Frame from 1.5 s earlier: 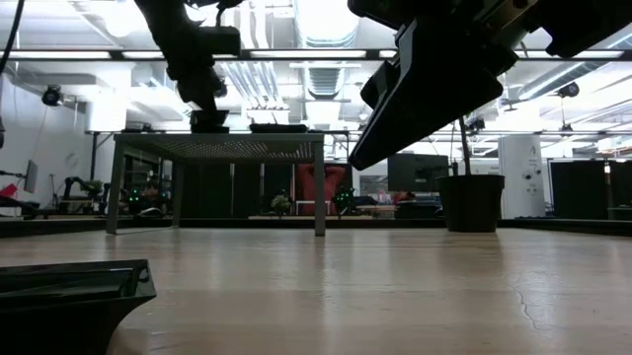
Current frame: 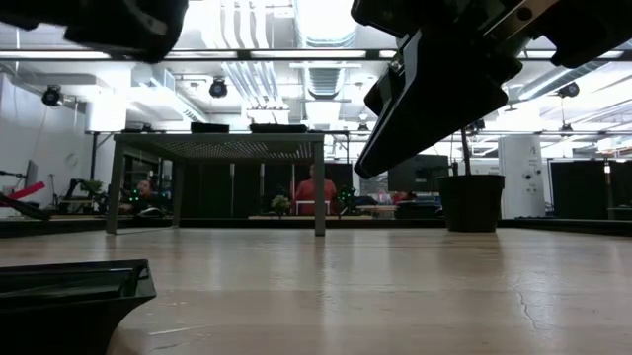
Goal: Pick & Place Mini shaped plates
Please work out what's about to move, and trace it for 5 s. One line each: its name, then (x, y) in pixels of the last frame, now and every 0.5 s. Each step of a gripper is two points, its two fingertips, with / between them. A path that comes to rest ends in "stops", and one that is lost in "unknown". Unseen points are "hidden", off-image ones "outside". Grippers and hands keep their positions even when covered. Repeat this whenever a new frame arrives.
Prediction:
small black square plate: (47, 307) (45, 307) (42, 308) (75, 251) (130, 155) (186, 59) (212, 64) (214, 108) (211, 115) (209, 120) (209, 123)
robot's left gripper: (147, 30)/(100, 9) outside outside outside (147, 109)/(146, 109) (198, 7)/(198, 7) (216, 64)/(216, 64) (217, 93)/(217, 93) (210, 105)/(210, 105) (212, 100)/(213, 104) (213, 99)/(213, 99)

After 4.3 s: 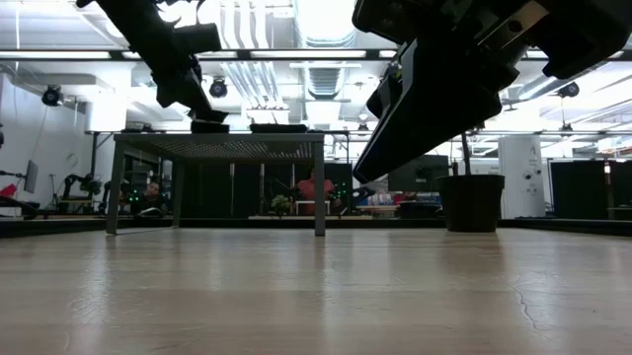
robot's left gripper: (210, 103)/(210, 104) (209, 103)/(212, 106) (209, 52)/(209, 52) (155, 15)/(155, 15) (106, 7)/(106, 7) (114, 28)/(114, 28) (125, 76)/(125, 76) stops
robot's right gripper: (365, 177)/(361, 178) (365, 177)/(362, 179) (358, 131)/(358, 131) (427, 33)/(427, 34) (497, 24)/(497, 24) outside (565, 49)/(564, 49) (569, 67)/(569, 67) stops

